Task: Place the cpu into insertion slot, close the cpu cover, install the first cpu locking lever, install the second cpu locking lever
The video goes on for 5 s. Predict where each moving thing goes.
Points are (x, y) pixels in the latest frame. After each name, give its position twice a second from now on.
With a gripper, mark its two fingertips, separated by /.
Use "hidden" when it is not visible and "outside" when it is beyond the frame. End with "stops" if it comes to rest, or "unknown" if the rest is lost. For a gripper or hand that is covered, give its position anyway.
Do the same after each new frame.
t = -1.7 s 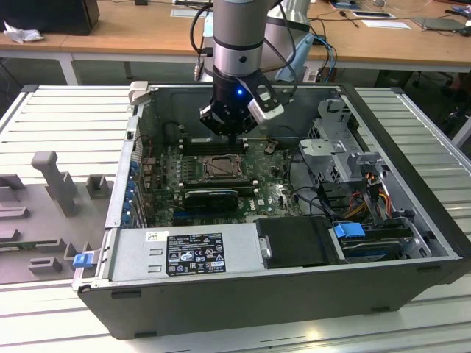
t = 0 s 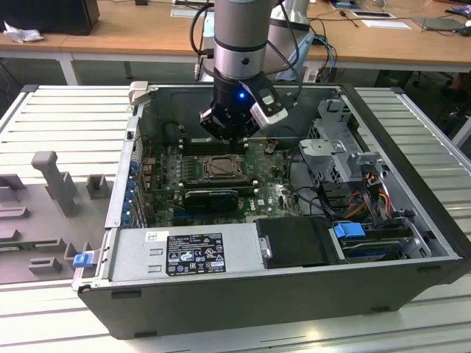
gripper: (233, 152)/(232, 152) (233, 156)/(233, 156) (230, 160)/(230, 160) (229, 164)/(229, 164) (228, 167)/(227, 167) (224, 169)/(223, 169) (217, 172)/(217, 172) (213, 176)/(213, 176) (212, 176)/(212, 176) (210, 176)/(210, 176) (207, 178)/(206, 178)

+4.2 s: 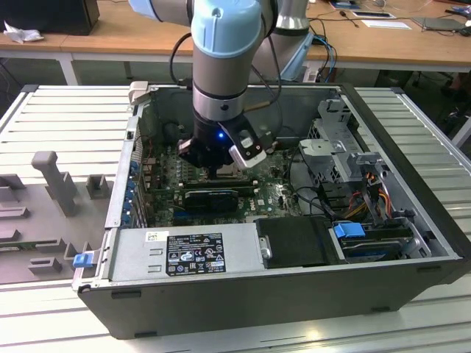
gripper: (212, 176)/(212, 176) (209, 177)/(209, 177) (206, 178)/(206, 178) (205, 179)/(205, 180) (204, 179)/(204, 179) (204, 179)/(203, 179) stops

